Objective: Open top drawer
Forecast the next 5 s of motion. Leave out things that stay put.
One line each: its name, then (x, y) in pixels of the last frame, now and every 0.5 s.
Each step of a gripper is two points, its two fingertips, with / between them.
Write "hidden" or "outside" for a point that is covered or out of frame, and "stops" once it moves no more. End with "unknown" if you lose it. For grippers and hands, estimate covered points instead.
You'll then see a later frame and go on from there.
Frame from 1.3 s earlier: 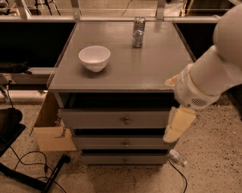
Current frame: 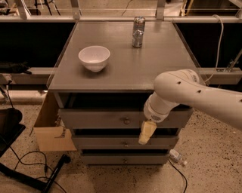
gray top drawer: (126, 111) (126, 112) (126, 113) (126, 114) (126, 115) (126, 116) (126, 117) (126, 119) (127, 122) (127, 124) (127, 124)
robot gripper: (142, 143)/(146, 108) (143, 137)/(147, 112) (144, 132)/(147, 116) (145, 129)/(148, 117) (146, 126)/(148, 118) (146, 124)/(148, 119) (146, 125)/(148, 119) (149, 128)/(149, 122) (151, 130)/(151, 126) (155, 135)/(155, 130) (164, 148)/(164, 143)

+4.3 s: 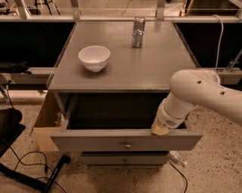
gray top drawer: (127, 123) (127, 124) (127, 124) (127, 124) (127, 124) (127, 124) (127, 124) (127, 125) (127, 127) (127, 129) (127, 132)
robot gripper: (154, 133)/(154, 128) (160, 142)/(160, 137) (172, 159)/(172, 154) (167, 151)/(167, 146) (158, 152)/(156, 126) (151, 159)/(149, 116) (149, 165)/(147, 124) (149, 161)/(147, 130) (148, 157)/(148, 136) (148, 156)/(148, 141) (150, 159)/(148, 144)

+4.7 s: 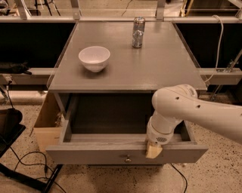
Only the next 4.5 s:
gray top drawer: (127, 131) (127, 132) (127, 133) (127, 135) (127, 138) (127, 140) (127, 141) (127, 141) stops
robot gripper: (149, 157)/(148, 143) (150, 159)/(149, 145) (151, 162)/(150, 147) (153, 165)/(151, 149) (154, 170)/(152, 153) (155, 175)/(153, 157) (157, 177)/(154, 158) (157, 177)/(154, 158) (158, 182)/(154, 160) (160, 188)/(155, 161)

